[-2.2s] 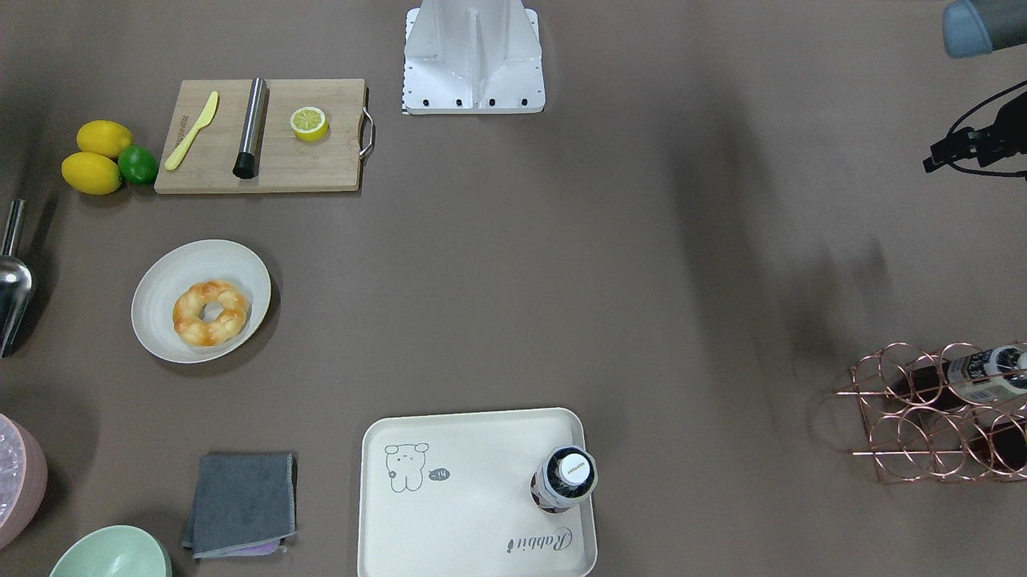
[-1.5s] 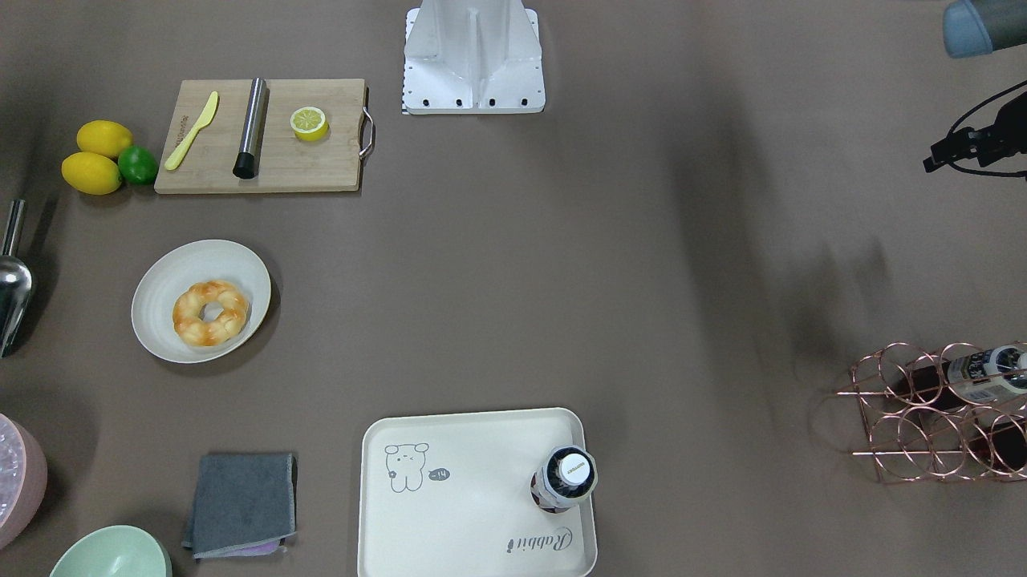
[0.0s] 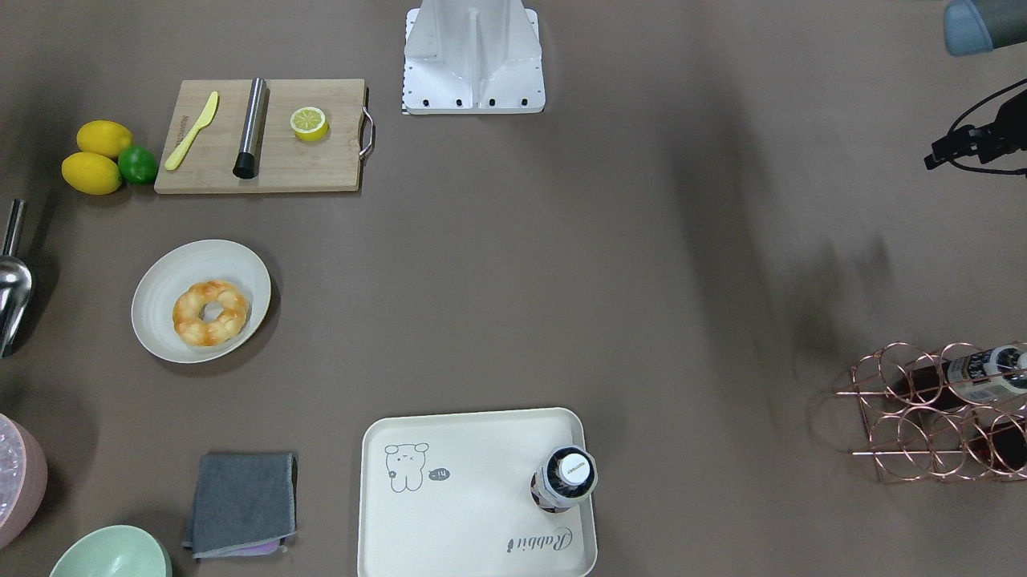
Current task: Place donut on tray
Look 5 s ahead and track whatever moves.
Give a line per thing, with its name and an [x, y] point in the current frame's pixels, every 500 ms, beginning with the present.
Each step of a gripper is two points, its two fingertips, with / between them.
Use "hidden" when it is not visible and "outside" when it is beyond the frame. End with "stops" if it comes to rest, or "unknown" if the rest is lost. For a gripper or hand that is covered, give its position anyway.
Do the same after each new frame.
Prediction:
white round plate: [201, 301] [201, 301] [201, 301] [201, 301] [201, 301] [201, 301] [208, 297] [244, 319] [282, 343] [332, 383] [411, 463]
golden glazed donut: [210, 313] [210, 313] [210, 313] [210, 313] [210, 313] [210, 313] [219, 308] [255, 332] [292, 358] [341, 400] [419, 483]
robot's right gripper: outside [19, 266]/outside [104, 277]/[47, 279] [145, 289]/[96, 286] [161, 288]/[117, 285] [165, 288]/[138, 285] [157, 286]/[155, 285] [168, 272]/[166, 272] [187, 291]/[185, 291] [279, 353]/[277, 352] [358, 412]/[356, 411]

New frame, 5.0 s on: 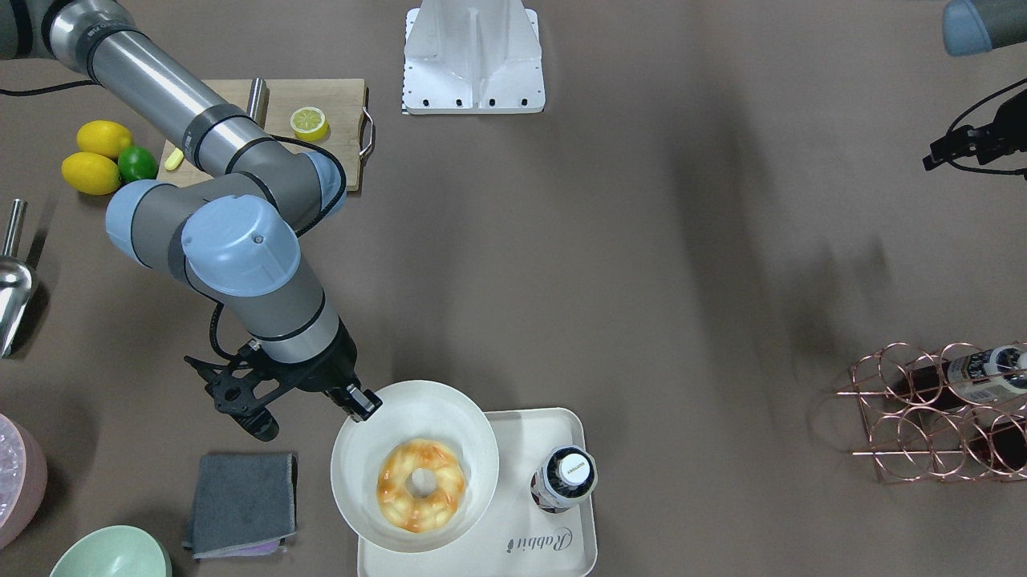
white round plate: [414, 466] [430, 482] [446, 497] stops
golden glazed donut: [422, 486] [435, 501] [448, 516] stops
robot's right gripper: [359, 413]/[358, 412] [388, 441]/[386, 440] [399, 445]/[398, 444] [407, 446]/[397, 438] [396, 441]/[349, 410] [285, 399]/[227, 373] [119, 340]/[51, 323] outside outside outside outside

